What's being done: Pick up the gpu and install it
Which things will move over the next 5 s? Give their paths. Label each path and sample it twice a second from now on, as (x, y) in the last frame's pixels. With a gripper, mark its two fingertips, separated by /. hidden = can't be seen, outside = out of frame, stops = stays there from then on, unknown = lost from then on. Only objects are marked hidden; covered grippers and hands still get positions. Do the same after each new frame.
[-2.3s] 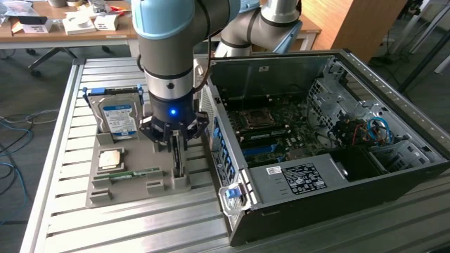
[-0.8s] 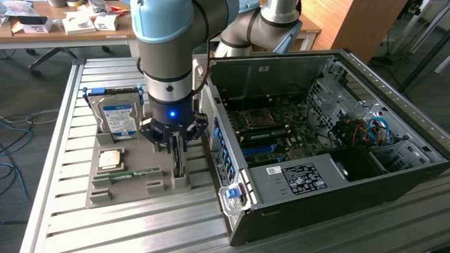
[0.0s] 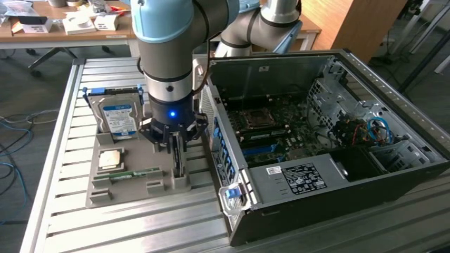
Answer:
graphics card: (176, 150) (176, 150) (176, 150) (176, 150) (177, 150) (177, 149) (177, 148) (177, 147) (177, 146) (176, 145) (176, 140)
gripper: (181, 148)/(167, 150) (181, 148)/(167, 149) (181, 148)/(167, 149) (181, 148)/(167, 149) (181, 148)/(167, 149) (178, 149)/(170, 149) (178, 149)/(170, 149) (178, 149)/(170, 149) (178, 147)/(170, 148) (178, 144)/(170, 145) (177, 139)/(170, 140)

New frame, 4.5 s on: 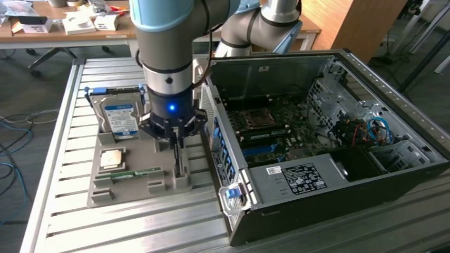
graphics card: (176, 145) (176, 140) (175, 134) (175, 129) (174, 123) (174, 114) (174, 105) (173, 95) (173, 89) (175, 85) (176, 82)
gripper: (178, 144)/(170, 145) (177, 139)/(170, 140) (177, 133)/(169, 133) (177, 126)/(168, 126) (176, 118)/(168, 118) (176, 109)/(167, 110) (175, 100)/(166, 101) (175, 91)/(165, 91) (175, 81)/(164, 81) (174, 77)/(164, 77) (175, 77)/(165, 77)

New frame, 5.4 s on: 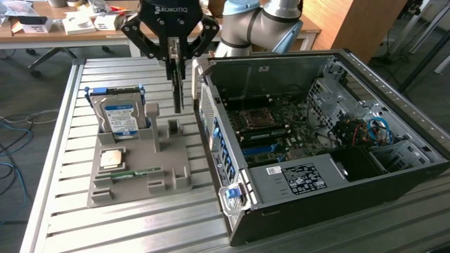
graphics card: (176, 79) (184, 77) (193, 76) (203, 75) (215, 74) (226, 72) (238, 71) (249, 70) (260, 69) (270, 68) (280, 67)
gripper: (179, 76)/(169, 77) (187, 75)/(177, 76) (195, 74)/(186, 75) (205, 73)/(195, 74) (217, 72)/(208, 72) (229, 71)/(220, 71) (241, 70)/(232, 70) (252, 69)/(243, 69) (263, 68)/(254, 68) (273, 67)/(265, 67) (283, 66)/(276, 66)

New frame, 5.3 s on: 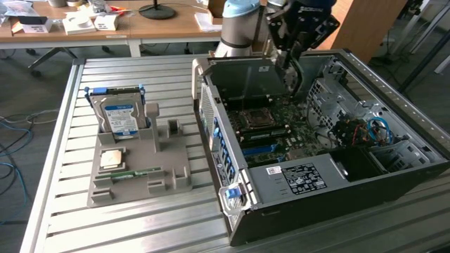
graphics card: (286, 67) (296, 66) (305, 64) (313, 63) stops
gripper: (290, 66)/(282, 66) (299, 65)/(292, 65) (309, 64)/(302, 64) (316, 64)/(309, 64) stops

